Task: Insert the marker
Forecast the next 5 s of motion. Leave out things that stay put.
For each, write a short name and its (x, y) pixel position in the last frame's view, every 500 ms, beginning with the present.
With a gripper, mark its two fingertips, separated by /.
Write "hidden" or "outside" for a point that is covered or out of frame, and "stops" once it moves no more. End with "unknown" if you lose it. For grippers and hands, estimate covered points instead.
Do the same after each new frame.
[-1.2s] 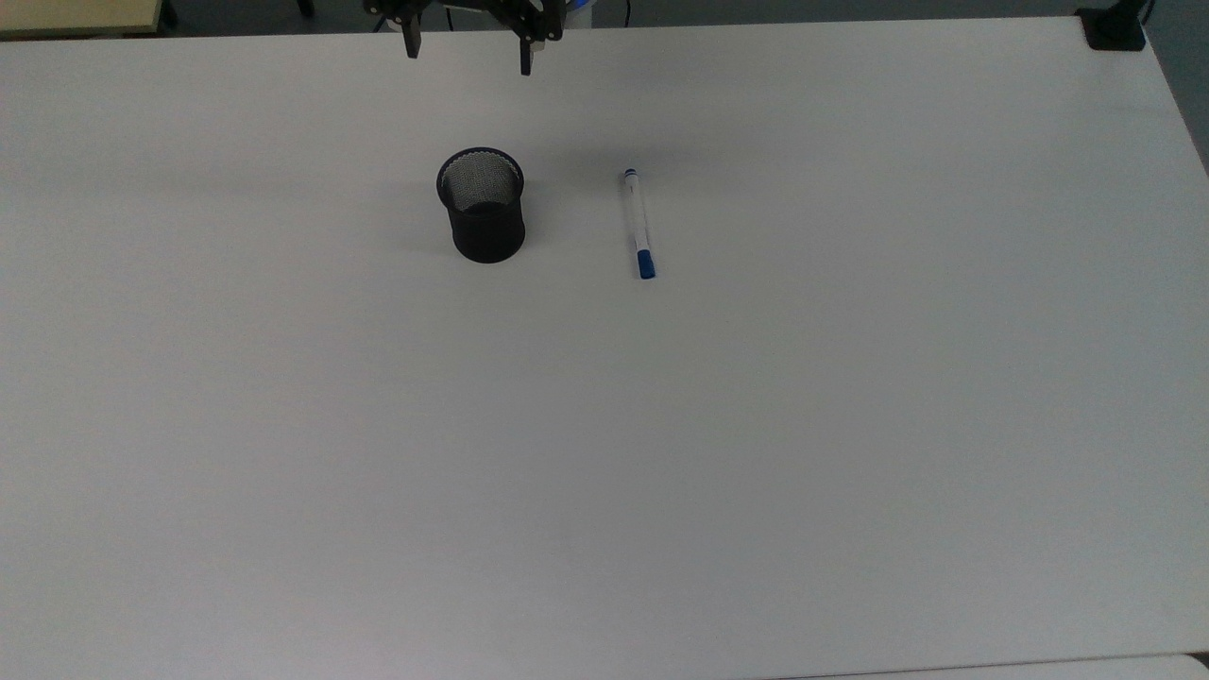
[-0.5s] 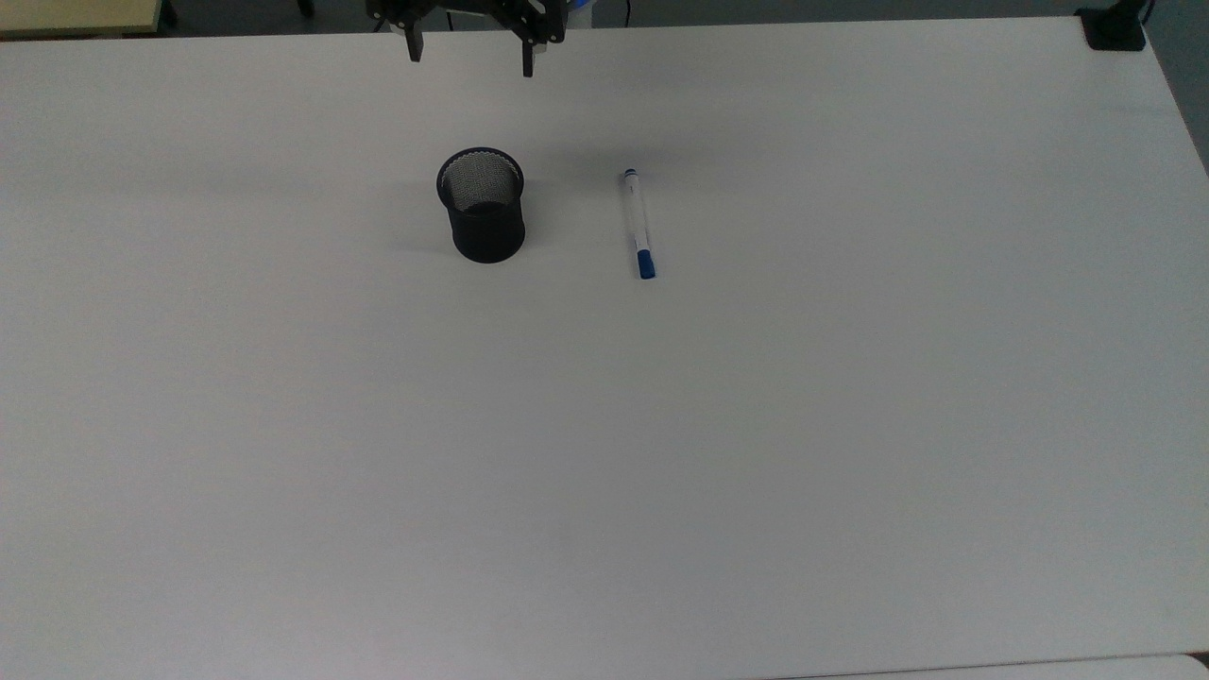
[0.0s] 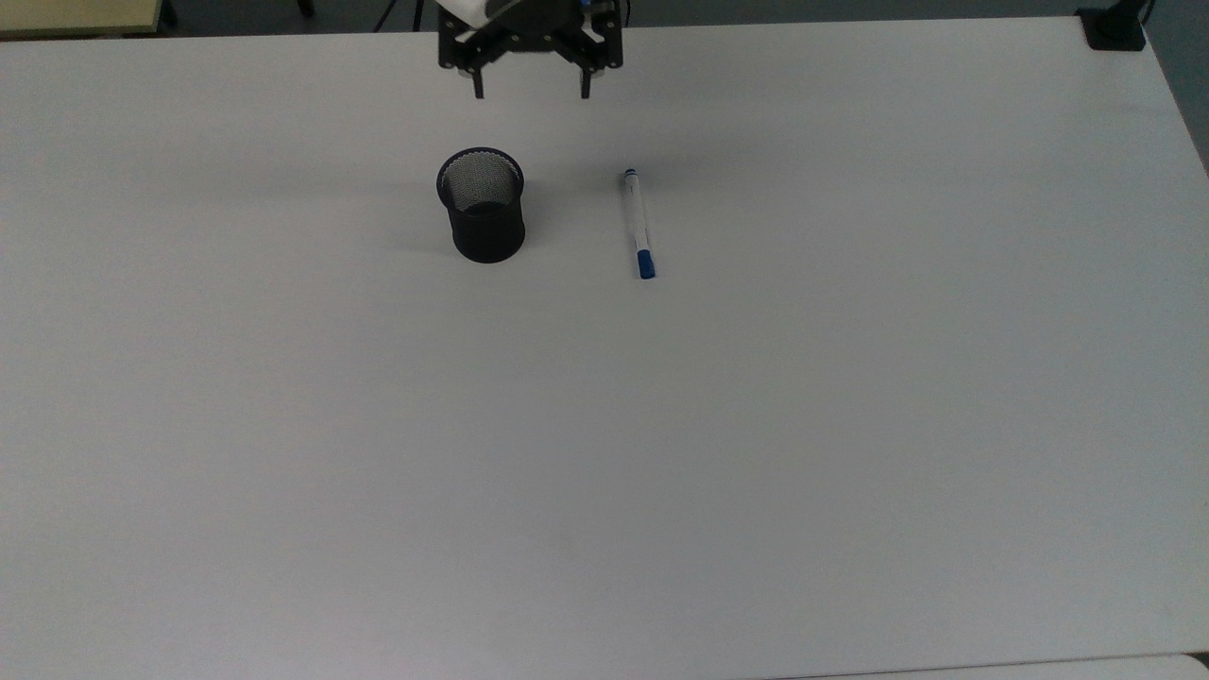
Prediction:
white marker with blue cap: (638, 225) (638, 225) (638, 225) (638, 225) (638, 225) (638, 226) (637, 234) (562, 215) (477, 195) (458, 196) (478, 203)
gripper: (486, 96)/(580, 95) (558, 178)/(640, 169) (583, 224)/(656, 215) (605, 252)/(652, 246) (618, 259)/(656, 255) (633, 260)/(653, 260) (637, 269)/(650, 269) (563, 245)/(579, 247) (443, 210)/(459, 214) (442, 216)/(457, 221) (426, 208)/(482, 223)

